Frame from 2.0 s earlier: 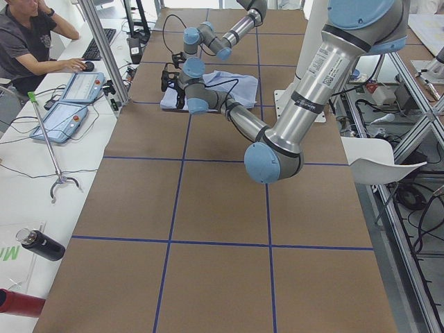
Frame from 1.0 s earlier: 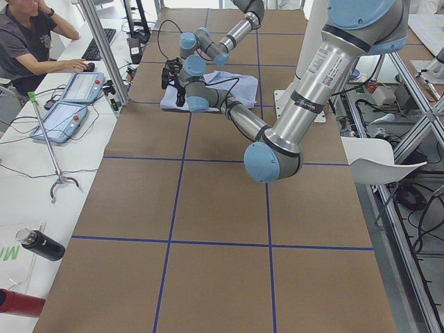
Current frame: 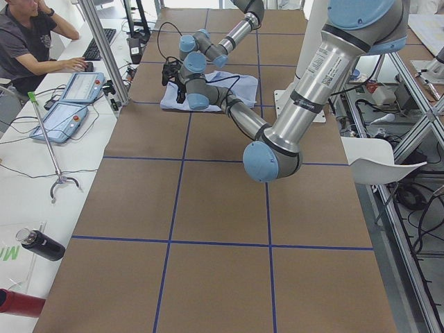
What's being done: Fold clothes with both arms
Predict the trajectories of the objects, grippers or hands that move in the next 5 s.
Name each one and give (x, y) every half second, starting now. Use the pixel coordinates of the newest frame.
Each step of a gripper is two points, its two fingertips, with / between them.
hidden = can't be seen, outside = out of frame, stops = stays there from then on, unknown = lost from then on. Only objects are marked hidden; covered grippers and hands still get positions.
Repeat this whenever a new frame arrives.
robot's right gripper: (187, 92)/(183, 82) (185, 89)/(181, 79) (182, 84)/(177, 74) (182, 80)/(177, 70) (179, 81)/(174, 71) (182, 85)/(177, 75) (185, 86)/(180, 76) (185, 86)/(180, 76) (184, 83)/(179, 73) (183, 81)/(178, 71) (183, 77)/(178, 67)

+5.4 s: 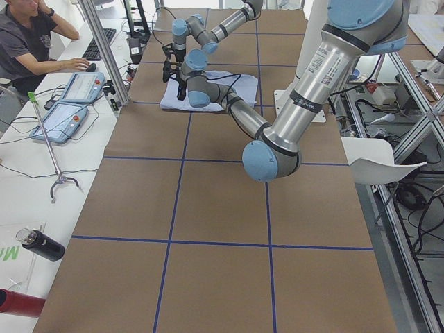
robot's left gripper: (179, 97)/(180, 79) (180, 97)/(181, 80) (199, 100)/(198, 83) (234, 102)/(230, 86) (248, 110)/(243, 97) (251, 108)/(247, 99) (247, 104)/(247, 104) (243, 104)/(243, 104) stops
robot's right gripper: (183, 72)/(178, 62) (185, 69)/(179, 60) (196, 63)/(191, 56) (209, 57)/(207, 52) (216, 57)/(217, 53) (218, 57)/(219, 53) (219, 57)/(220, 54) (228, 70)/(232, 65) (240, 79)/(248, 75) (246, 84)/(255, 78) (248, 85)/(257, 79)

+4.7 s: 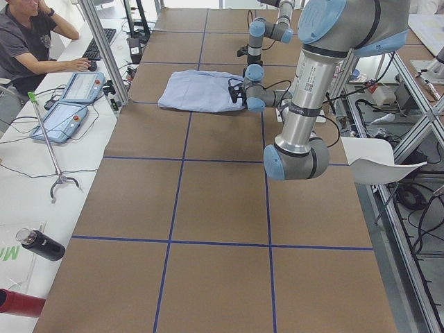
robot's right gripper: (247, 84)/(256, 78) (249, 86)/(258, 80) (250, 88)/(259, 81) (249, 88)/(258, 82) (249, 89)/(257, 83) (251, 88)/(252, 87) (250, 88)/(252, 87) (248, 89)/(256, 83) stops

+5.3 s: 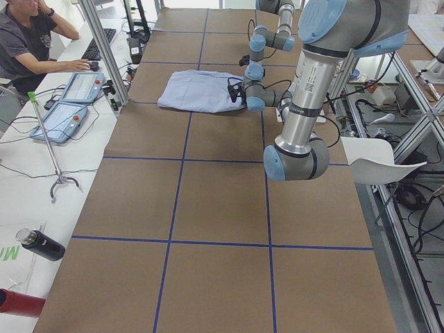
light blue cloth: (207, 92) (207, 92) (207, 92) (207, 92) (207, 92) (208, 91) (209, 91) (223, 94) (236, 96) (241, 99) (243, 101)
robot's left gripper: (243, 104)/(243, 103) (243, 104)/(243, 103) (243, 104)/(243, 103) (243, 104)/(243, 104) (243, 104)/(243, 103) (243, 100)/(243, 99) (251, 88)/(251, 88) (266, 85)/(266, 84) (280, 74)/(280, 74) (284, 70)/(284, 69) (271, 75)/(270, 75)
robot's right gripper: (250, 91)/(259, 84) (250, 91)/(259, 85) (251, 91)/(259, 85) (254, 90)/(256, 88) (254, 90)/(256, 88) (253, 87)/(253, 87) (254, 82)/(255, 81) (262, 72)/(262, 71) (270, 61)/(270, 61) (269, 52)/(269, 51) (260, 61)/(260, 60)

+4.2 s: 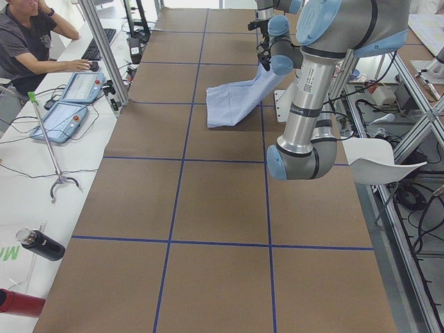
light blue cloth: (240, 97) (242, 100) (243, 102) (239, 106) (238, 107) stops
robot's left gripper: (284, 70)/(284, 70) (281, 71)/(281, 71) (266, 78)/(265, 77) (255, 91)/(255, 91) (250, 97)/(249, 96) (241, 99)/(241, 99) (238, 103)/(234, 98) (229, 105)/(218, 93) (218, 112)/(206, 101) (212, 122)/(201, 110) (214, 120)/(202, 110)
robot's right gripper: (271, 57)/(272, 57) (266, 54)/(266, 53) (256, 63)/(257, 62) (240, 69)/(241, 69) (230, 77)/(231, 77) (224, 85)/(225, 85) (221, 86)/(224, 84) (214, 81)/(224, 76) (215, 78)/(224, 73) (219, 83)/(226, 78) (216, 73)/(224, 69)

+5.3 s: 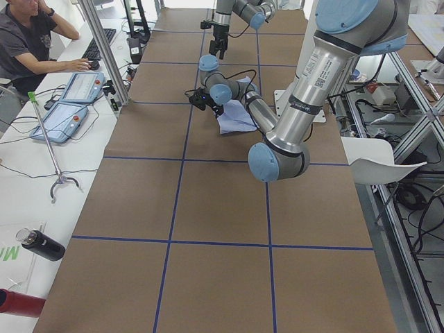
robot's left gripper: (216, 118)/(203, 109) (218, 110)/(207, 100) (216, 98)/(208, 84) (213, 98)/(211, 82) (213, 107)/(215, 91) (216, 106)/(220, 90) (216, 106)/(223, 91) (214, 106)/(222, 95) (218, 106)/(222, 100) (227, 97)/(227, 97) (229, 99)/(229, 98)
robot's right gripper: (213, 63)/(221, 60) (212, 60)/(219, 57) (211, 58)/(217, 56) (210, 57)/(216, 54) (209, 56)/(215, 53) (208, 54)/(215, 51) stops

